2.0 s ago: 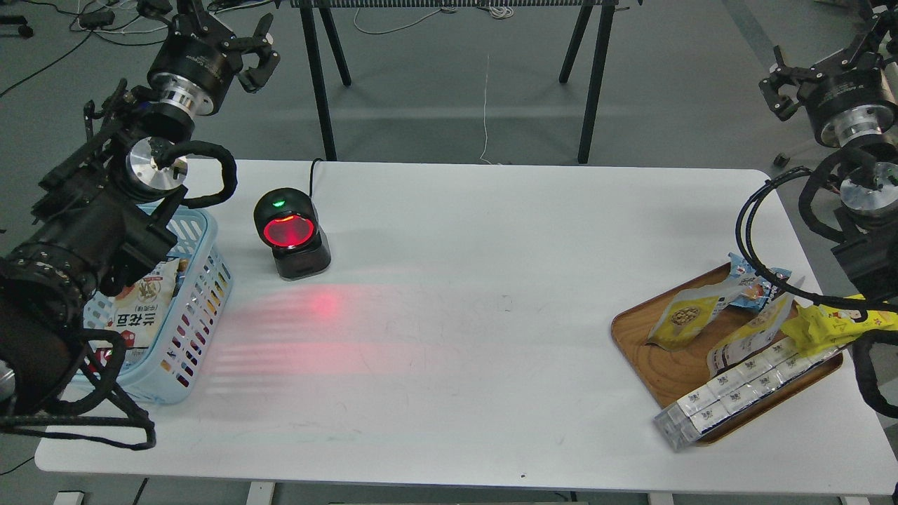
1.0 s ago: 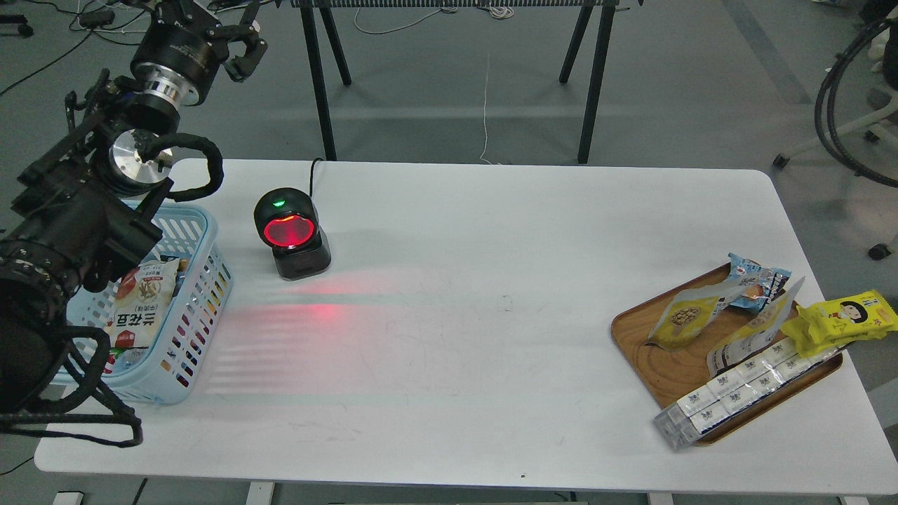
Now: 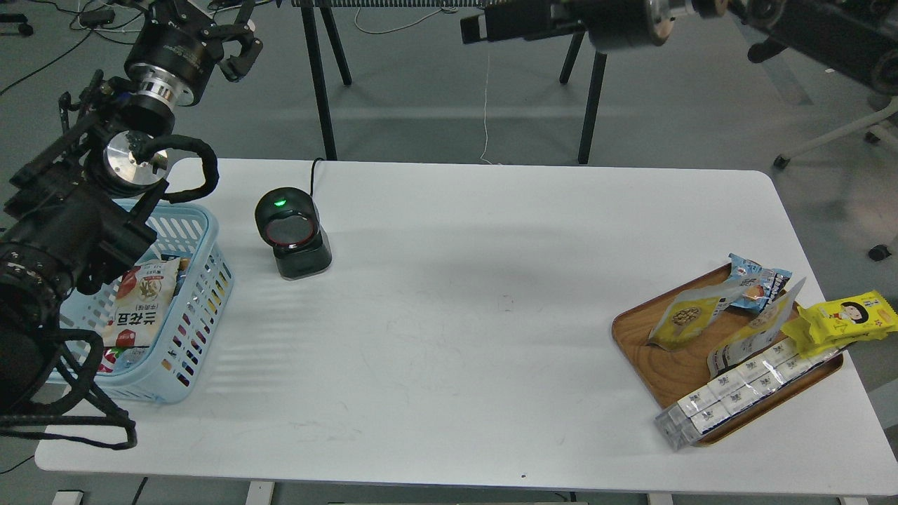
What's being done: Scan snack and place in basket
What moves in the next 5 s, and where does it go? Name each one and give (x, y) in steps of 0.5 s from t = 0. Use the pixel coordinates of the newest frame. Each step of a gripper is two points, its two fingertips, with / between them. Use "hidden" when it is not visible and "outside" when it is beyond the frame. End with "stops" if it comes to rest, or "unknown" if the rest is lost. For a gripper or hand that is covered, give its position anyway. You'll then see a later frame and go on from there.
yellow and white snack pouch: (693, 313) (693, 313) (694, 313) (697, 313) (699, 313) (699, 314) (700, 314) (695, 306) (685, 292) (601, 278) (501, 278)
robot's left gripper: outside/(255, 19) outside/(271, 25) outside/(271, 28) outside/(270, 27) outside/(270, 27) outside/(270, 29) outside/(279, 33) outside/(280, 37) stops
robot's right gripper: (469, 31)/(518, 28) (555, 270)/(571, 213) (687, 294)/(690, 236) (702, 313)/(705, 257) (702, 313)/(704, 261) (707, 322)/(709, 270) (720, 313)/(722, 280) (722, 301)/(723, 295) (715, 281)/(715, 281) (643, 257)/(643, 257) (531, 269)/(531, 269)

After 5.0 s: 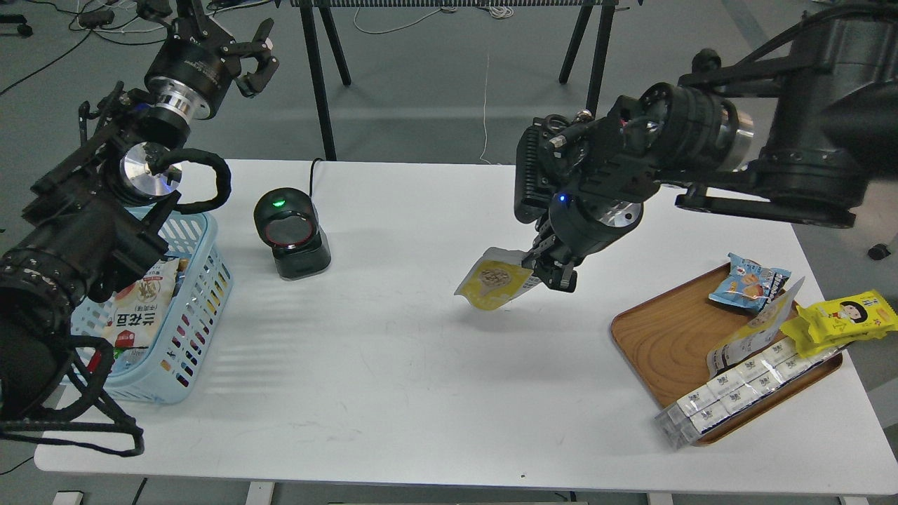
yellow and white snack pouch: (498, 278) (452, 298) (446, 308) (450, 313) (473, 316) stops
robot's left gripper: outside/(273, 37) outside/(277, 43) outside/(282, 47) outside/(281, 50) outside/(280, 51) outside/(281, 43) outside/(283, 15) outside outside/(438, 0) (528, 90)/(483, 83) (515, 237)/(493, 184)
robot's right gripper: (528, 269)/(528, 269) (479, 283)/(479, 283) (474, 292)/(474, 291) (475, 298)/(475, 296) (475, 304)/(476, 291) (475, 268)/(479, 222) (495, 163)/(526, 112) (603, 80)/(644, 70) outside outside/(796, 45) (883, 30)/(804, 72)

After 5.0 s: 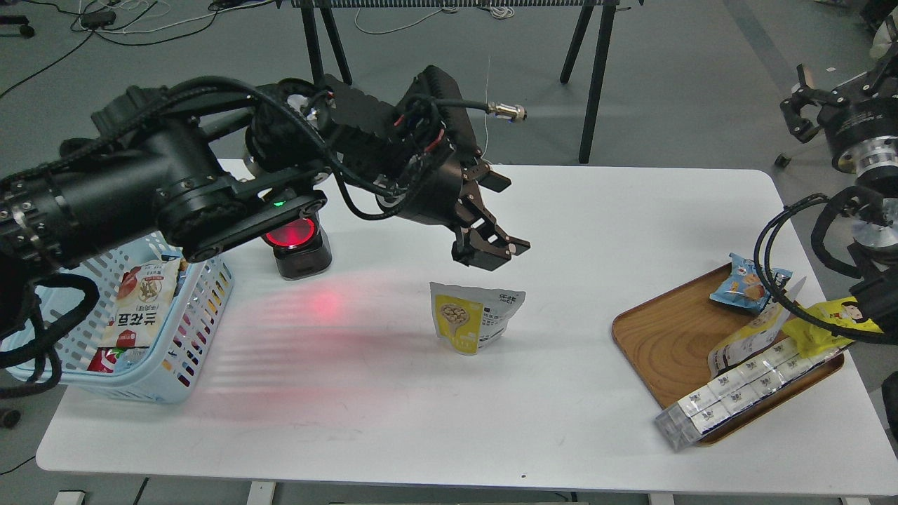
yellow and white snack pouch: (473, 316) (473, 316) (473, 316) (473, 314) (466, 311) (418, 288) (336, 269) (317, 261) (319, 261) (273, 250) (169, 215)
robot's left gripper: (514, 234)/(492, 182) (514, 313)/(506, 263) (493, 308)/(487, 277) (480, 295)/(479, 289) (476, 285)/(476, 285) (417, 260)/(417, 260) (316, 231)/(316, 231) (314, 230)/(314, 230) (319, 229)/(319, 229) (323, 226)/(323, 226) (187, 171)/(187, 171)
robot's right gripper: (888, 25)/(809, 68) (837, 75)/(766, 111) (846, 102)/(775, 135) (839, 93)/(767, 125) (837, 87)/(765, 119) (840, 78)/(767, 112) (842, 70)/(768, 104) (858, 52)/(781, 88) (860, 53)/(782, 88) (875, 51)/(795, 86) (886, 47)/(805, 82)

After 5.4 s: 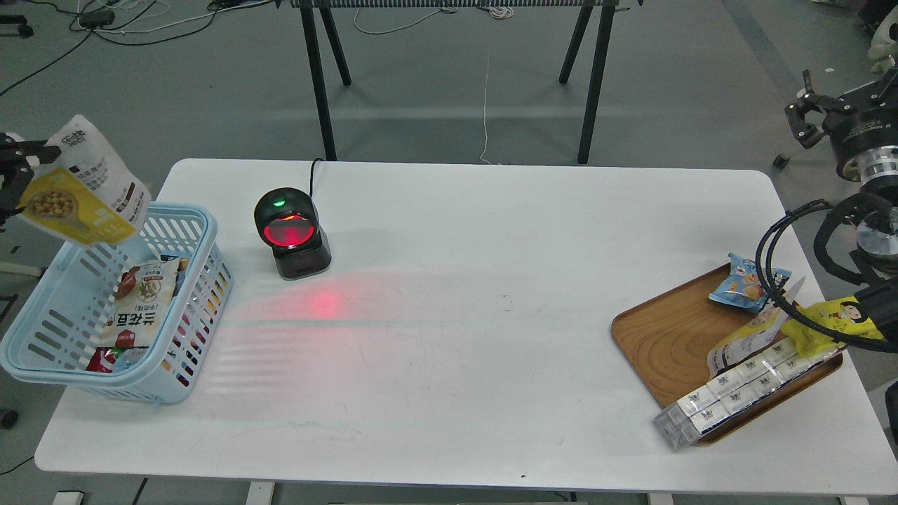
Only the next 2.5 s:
yellow and white snack pouch: (81, 185) (71, 260) (76, 338) stops
robot's left gripper: (42, 151)/(42, 151) (31, 211)/(30, 209) (47, 254)/(16, 215) (170, 85)/(124, 75) outside outside
robot's right gripper: (884, 46)/(803, 82) (884, 44)/(803, 81) (885, 41)/(803, 78) outside/(820, 60) outside/(829, 45) (892, 8)/(806, 47)

